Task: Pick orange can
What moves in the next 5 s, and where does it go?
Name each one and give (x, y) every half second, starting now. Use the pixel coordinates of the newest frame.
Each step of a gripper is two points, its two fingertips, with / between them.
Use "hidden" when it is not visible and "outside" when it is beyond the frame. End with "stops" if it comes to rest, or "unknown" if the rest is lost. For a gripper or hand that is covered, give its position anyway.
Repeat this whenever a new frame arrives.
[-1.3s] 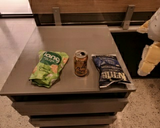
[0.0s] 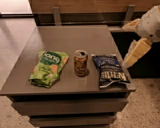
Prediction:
orange soda can: (81, 63) (81, 63) (81, 63) (81, 63) (81, 63) (81, 63) (81, 63) (81, 63) (79, 61) (80, 57) (81, 53)
robot gripper: (123, 28)/(124, 66) (115, 30)/(116, 65) (105, 33)/(108, 67) (94, 38)/(100, 71) (84, 41)/(93, 74) (81, 44)/(90, 75) (79, 45)/(87, 75) (77, 48)/(83, 73) (76, 53)/(78, 67) (77, 49)/(79, 63) (78, 45)/(80, 60)

